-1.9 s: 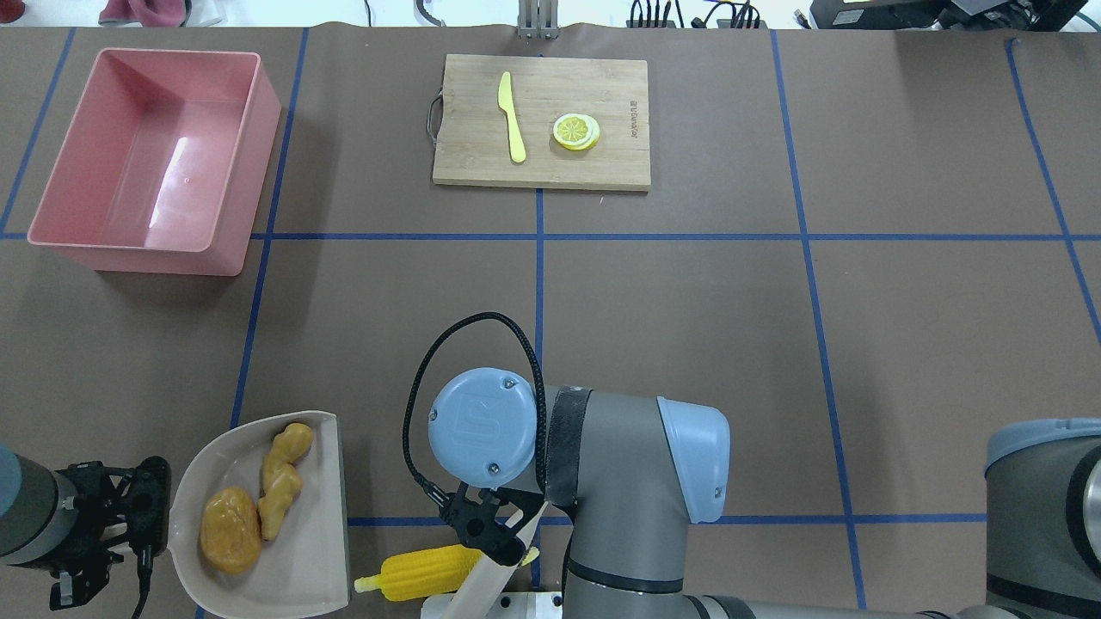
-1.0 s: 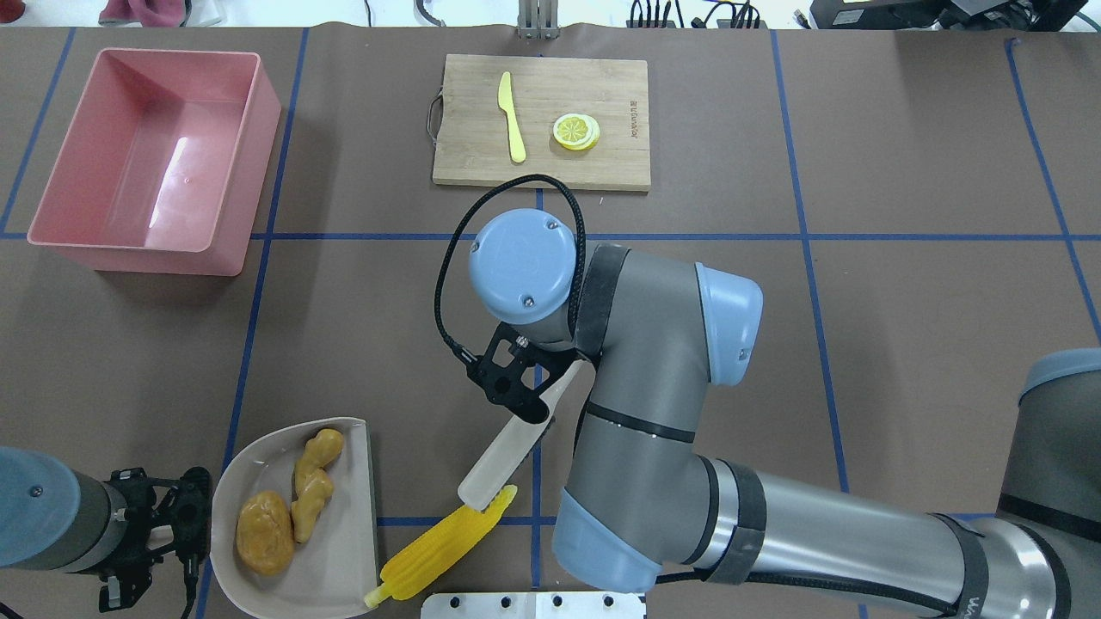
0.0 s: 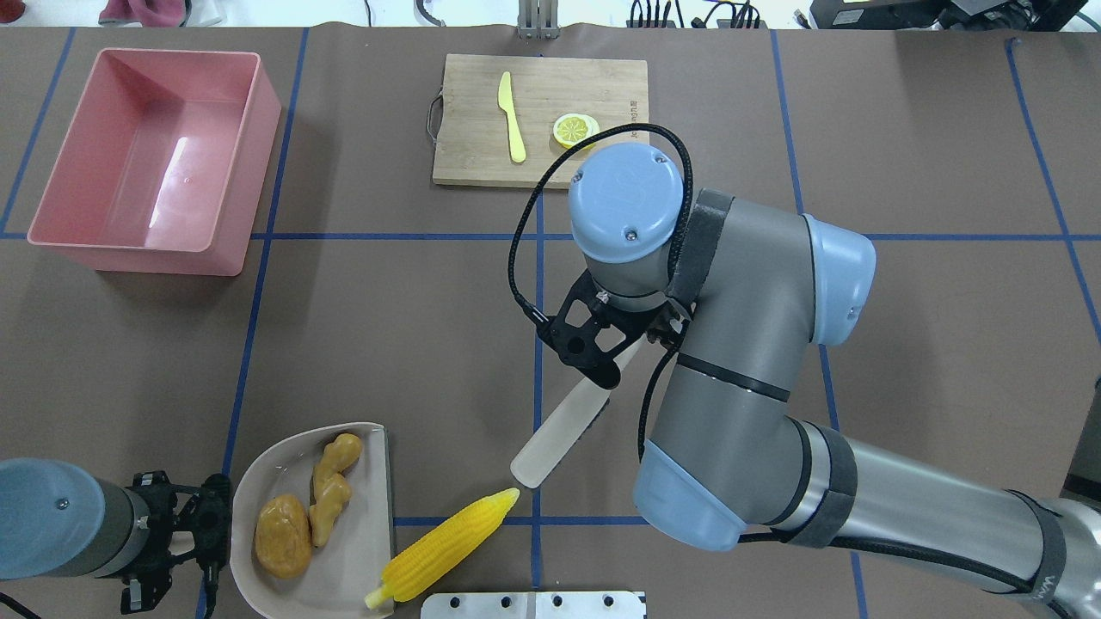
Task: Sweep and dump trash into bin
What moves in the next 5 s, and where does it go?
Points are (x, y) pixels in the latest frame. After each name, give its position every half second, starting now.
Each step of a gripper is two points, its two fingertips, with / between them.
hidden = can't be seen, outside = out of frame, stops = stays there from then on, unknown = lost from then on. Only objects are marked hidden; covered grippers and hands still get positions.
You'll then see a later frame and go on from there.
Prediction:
white dustpan: (298, 523) (316, 520) (323, 519) (328, 518) (330, 518) (328, 518) (325, 518) (326, 518) (347, 514) (357, 511) (363, 511)
white hand brush with black bristles: (576, 413) (581, 453) (568, 459) (554, 460) (543, 459) (559, 443) (585, 432) (604, 460) (589, 489) (529, 492) (475, 481)
yellow corn cob: (444, 547) (467, 545) (473, 544) (478, 542) (478, 541) (475, 536) (474, 534) (478, 536) (489, 536) (468, 534) (447, 531)
brown potato: (282, 536) (302, 530) (308, 530) (312, 530) (314, 529) (312, 529) (308, 528) (310, 529) (335, 526) (346, 524) (349, 524)
ginger root: (332, 487) (349, 482) (354, 480) (358, 479) (359, 478) (357, 477) (353, 476) (354, 478) (377, 473) (386, 471) (389, 471)
robot's left gripper: (185, 532)/(182, 560) (203, 530)/(202, 559) (221, 528)/(220, 556) (219, 530)/(219, 559) (216, 532)/(215, 560) (214, 532)/(213, 560) (206, 530)/(206, 559) (205, 531)/(204, 560) (229, 529)/(229, 558) (246, 527)/(246, 555) (245, 527)/(245, 555)
robot's right gripper: (652, 335)/(634, 322) (649, 362)/(630, 352) (625, 376)/(606, 367) (607, 369)/(590, 360) (596, 363)/(578, 354) (580, 347)/(562, 338) (643, 329)/(624, 321) (651, 354)/(632, 347) (636, 383)/(616, 377) (592, 382)/(573, 376) (529, 371)/(511, 365)

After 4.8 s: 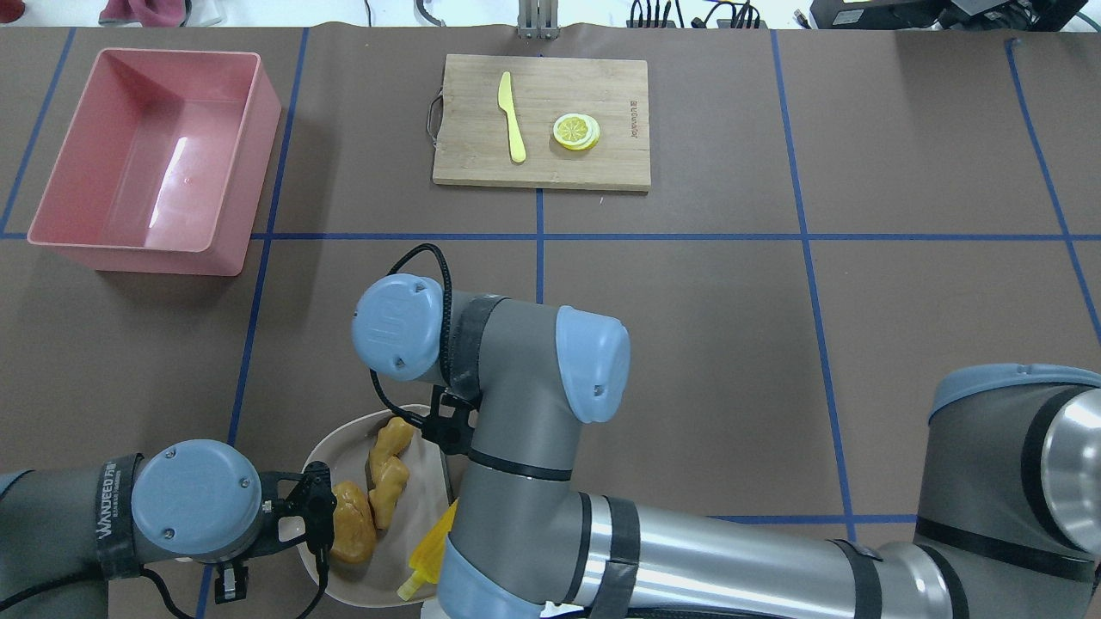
white dustpan: (361, 511) (365, 511) (368, 511) (371, 511) (386, 508) (404, 500) (424, 483) (444, 456) (463, 411) (436, 325) (352, 215)
white hand brush with black bristles: (482, 490) (465, 464) (448, 439) (430, 413) (452, 352) (523, 283) (626, 202) (716, 121) (770, 105) (832, 133) (904, 197)
yellow corn cob: (447, 531) hidden hidden hidden (418, 506) (433, 495) (459, 474) (482, 449) (498, 404) (470, 314) (386, 199)
brown potato: (349, 524) hidden hidden hidden (361, 507) (373, 500) (395, 484) (419, 463) (434, 425) (404, 348) (321, 247)
ginger root: (389, 471) hidden hidden hidden (392, 447) (409, 439) (435, 422) (454, 397) (466, 355) (429, 271) (337, 163)
robot's left gripper: (246, 527)/(246, 555) (245, 527)/(244, 555) (246, 525)/(246, 553) (257, 520)/(257, 549) (267, 516)/(267, 545) (283, 512)/(283, 540) (317, 490)/(318, 518) (341, 471)/(345, 499) (362, 445)/(368, 473) (354, 395)/(364, 422) (244, 285)/(261, 311)
robot's right gripper: (553, 374)/(534, 369) (491, 369)/(474, 363) (468, 371)/(451, 365) (470, 355)/(453, 348) (508, 288)/(490, 281) (596, 206)/(577, 197) (726, 116)/(710, 102) (823, 125)/(821, 105) (842, 164)/(855, 149) (838, 186)/(860, 183) (907, 270)/(931, 273)

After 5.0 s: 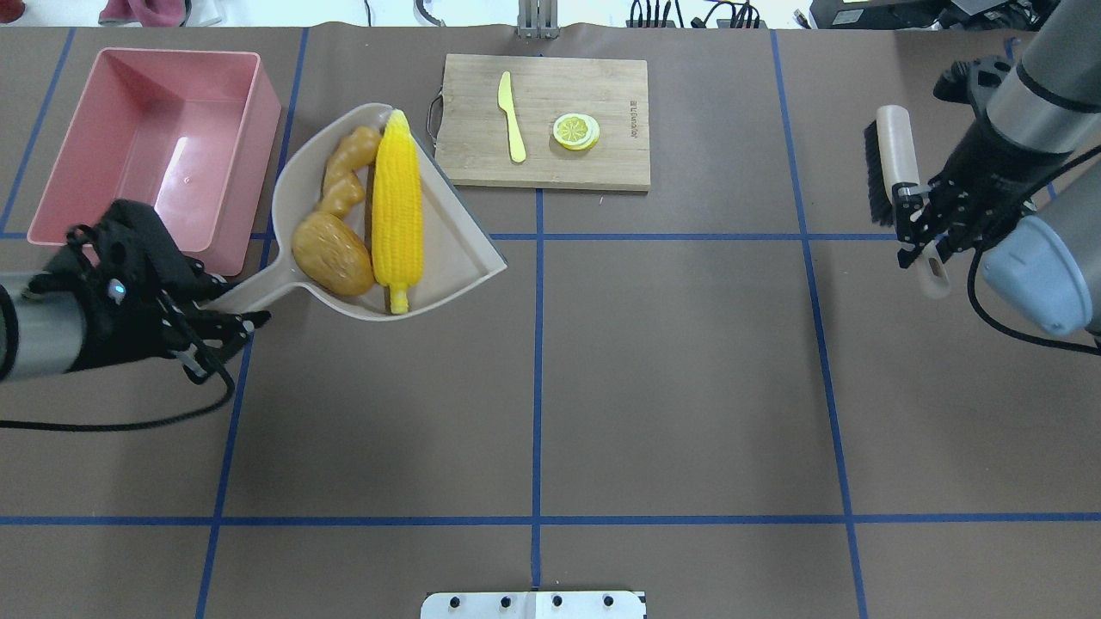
white dustpan: (363, 224) (246, 139) (133, 107) (45, 112) (13, 137) (0, 166) (0, 174) (4, 165) (14, 157) (23, 149) (6, 145)
white hand brush with black bristles: (901, 189) (928, 264) (901, 329) (858, 371) (857, 384) (867, 383) (869, 393) (865, 406) stops
yellow corn cob: (397, 208) (277, 119) (160, 76) (50, 83) (19, 119) (4, 159) (17, 164) (66, 155) (137, 167) (208, 180) (213, 179)
brown potato: (332, 254) (218, 178) (111, 142) (10, 144) (0, 176) (0, 199) hidden (39, 186) (136, 153) (234, 119) (243, 115)
ginger root: (349, 170) (219, 98) (100, 72) (0, 72) hidden hidden hidden (32, 132) (113, 125) (193, 119) (192, 111)
robot's left gripper: (257, 297)/(273, 322) (137, 228)/(158, 249) (41, 211)/(65, 226) outside outside outside outside outside outside outside outside
robot's right gripper: (901, 260)/(925, 263) (940, 339)/(963, 341) (906, 402)/(926, 403) (862, 449)/(882, 449) (866, 460)/(886, 459) (879, 456)/(899, 456) (877, 453)/(901, 452) (869, 445)/(914, 446) (923, 390)/(993, 388) (1039, 362)/outside outside

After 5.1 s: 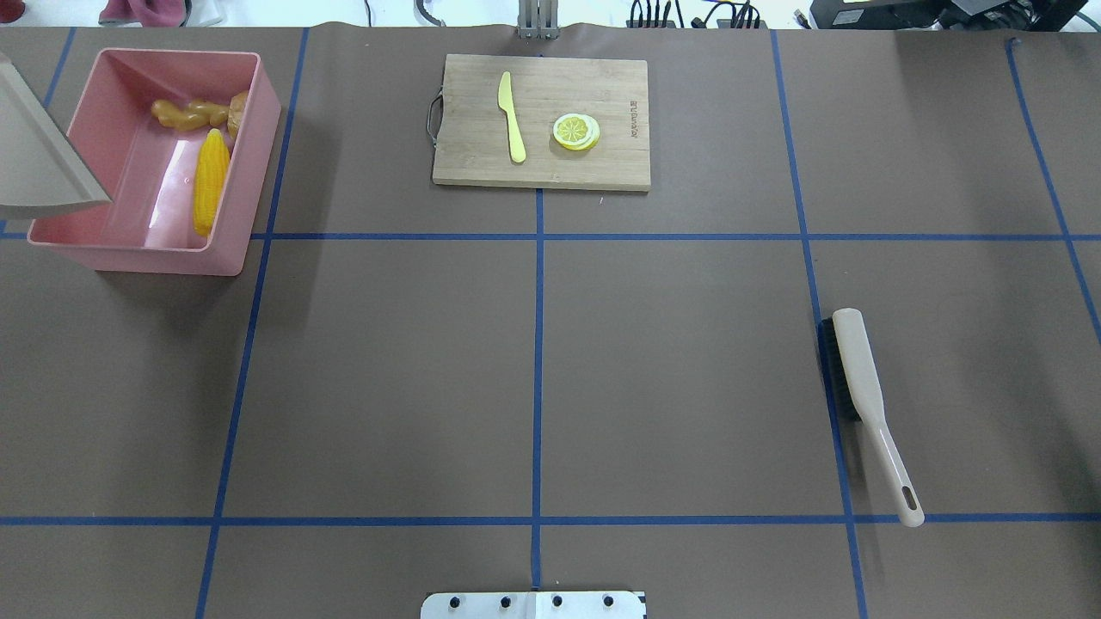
white dustpan: (3, 144) (0, 99) (138, 164) (292, 242) (386, 328) (409, 353) (423, 369) stops
robot's left gripper: outside outside outside (167, 190)/(157, 217) (296, 270)/(284, 294) (343, 318)/(331, 341) (341, 323)/(331, 346) (347, 313)/(333, 349) (334, 286)/(315, 349) (265, 216)/(271, 278) (135, 115)/(175, 166)

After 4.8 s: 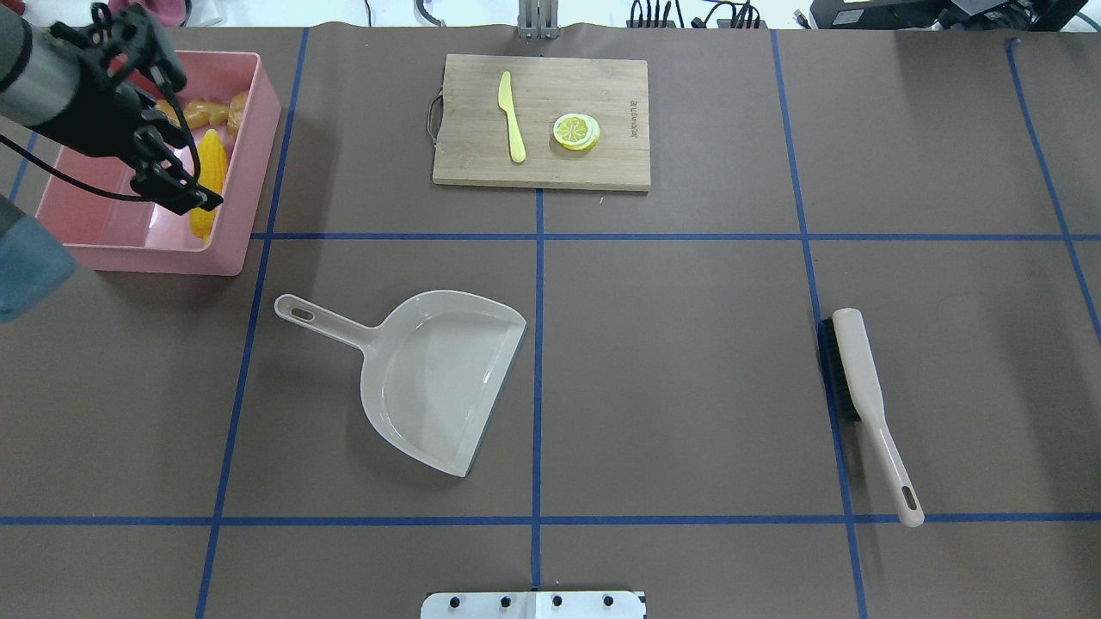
robot's left gripper: (190, 146)/(217, 202) (34, 93)/(92, 135) outside outside outside outside outside outside outside outside outside

